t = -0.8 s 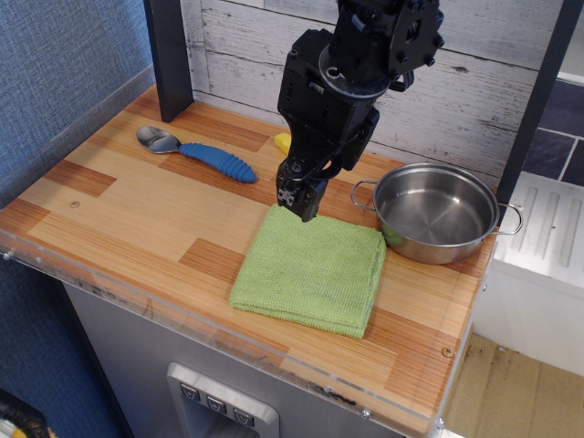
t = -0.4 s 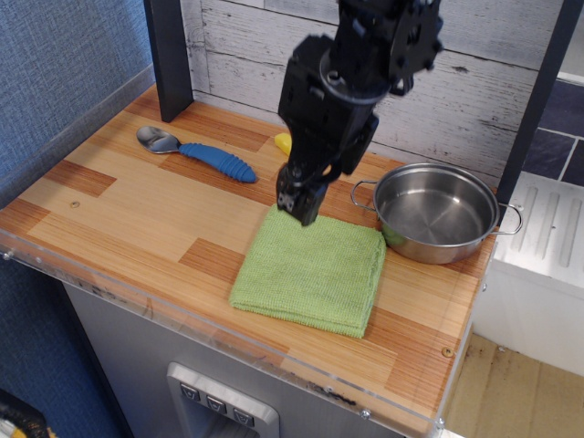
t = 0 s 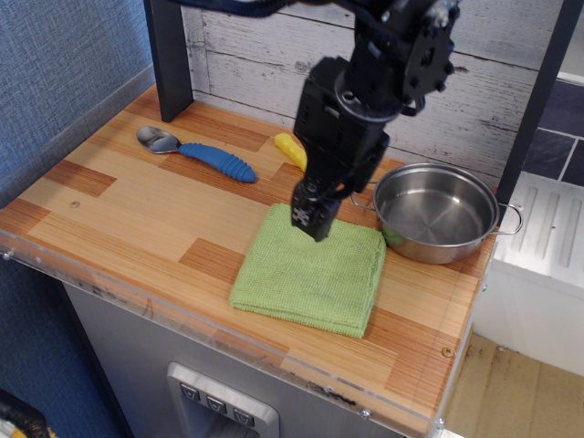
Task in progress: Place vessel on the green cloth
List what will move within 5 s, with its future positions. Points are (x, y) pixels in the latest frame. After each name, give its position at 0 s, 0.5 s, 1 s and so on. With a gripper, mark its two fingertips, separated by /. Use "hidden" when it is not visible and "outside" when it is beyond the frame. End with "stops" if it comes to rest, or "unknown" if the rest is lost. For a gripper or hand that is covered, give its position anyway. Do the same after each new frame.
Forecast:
steel pot with two handles: (435, 214) (435, 214) (435, 214) (435, 211) (433, 205) (433, 200) (435, 198) (411, 202) (356, 218) (315, 240) (299, 258)
black robot gripper: (318, 237)/(357, 189) (362, 247)/(402, 201) (396, 260)/(438, 219) (404, 265)/(440, 232) (401, 256)/(425, 231) (399, 246)/(419, 224) (398, 242)/(416, 219) (366, 249)/(385, 224) (307, 268)/(328, 242) (266, 292)/(288, 266) (253, 308)/(274, 284)

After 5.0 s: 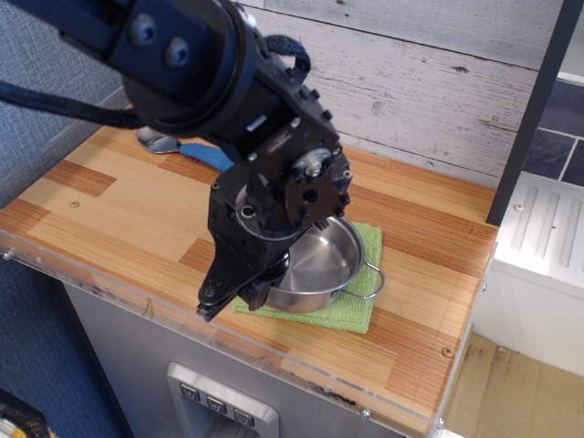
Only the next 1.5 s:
steel pot with two handles: (299, 258) (287, 267) stops
black robot gripper: (253, 308)/(274, 284) (243, 321)/(261, 297) (229, 331)/(270, 276) (226, 306)/(278, 244)

